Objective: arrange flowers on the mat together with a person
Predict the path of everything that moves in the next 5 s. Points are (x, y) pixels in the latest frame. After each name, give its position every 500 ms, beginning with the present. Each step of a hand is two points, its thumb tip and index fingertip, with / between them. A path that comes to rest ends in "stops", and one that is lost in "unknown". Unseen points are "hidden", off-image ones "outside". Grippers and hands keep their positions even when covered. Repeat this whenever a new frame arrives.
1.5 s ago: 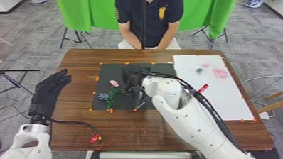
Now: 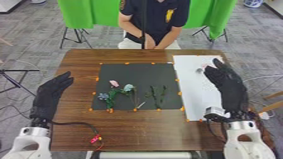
dark blue flower: (199, 70) hidden hidden (144, 89) stops
large pink flower: hidden hidden (220, 73) (220, 73) (220, 73) (220, 73) (220, 73) (220, 73) (220, 73) (216, 71) (212, 68)
right robot hand: (205, 69)/(214, 59) (205, 74)/(214, 65) (204, 80)/(214, 71) (204, 79)/(213, 71) (204, 80)/(212, 71) (202, 82)/(211, 70) (226, 76)/(215, 63) (232, 72)/(220, 65) (228, 72)/(218, 69) (224, 72)/(216, 69) (221, 71)/(214, 69)
human hand on the left: (153, 45)/(150, 49) (171, 61)/(172, 62) (188, 76)/(193, 76) (144, 87)/(142, 89) (187, 40)/(193, 42) (154, 47)/(151, 50) outside outside outside outside outside

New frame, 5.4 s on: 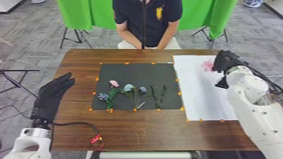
large pink flower: (209, 66) (176, 69) (158, 77) (157, 81) (158, 83) stops
small pink flower: (205, 66) hidden hidden hidden hidden hidden hidden (205, 66) (205, 66) (205, 66) (193, 76)
left robot hand: (74, 79)/(71, 73) (73, 79)/(70, 73) (74, 80)/(71, 73) (75, 80)/(72, 73) (76, 80)/(72, 73) (76, 79)/(73, 73) (77, 79)/(73, 73) stops
right robot hand: (218, 71)/(213, 69) (188, 71)/(182, 71) (168, 76)/(163, 78) (168, 80)/(162, 81) (168, 81)/(162, 83) (169, 79)/(163, 81) (178, 65)/(171, 65) (200, 43)/(200, 35) (200, 76)/(207, 68) (202, 83)/(210, 74) (199, 81)/(206, 73)
human hand on the left: outside outside outside outside outside outside outside outside (163, 40)/(161, 45) (198, 51)/(202, 53) (191, 77)/(196, 78)

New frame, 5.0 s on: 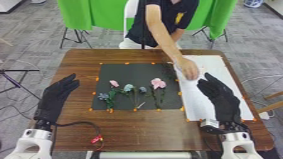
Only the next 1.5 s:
small pink flower: (193, 76) (171, 92) stops
right robot hand: (199, 81)/(206, 73) (198, 83)/(203, 76) (197, 84)/(202, 78) (197, 86)/(200, 79)
human hand on the left: (191, 77)/(196, 78) (168, 91)/(173, 92) (158, 66)/(159, 69) (150, 47)/(147, 50)

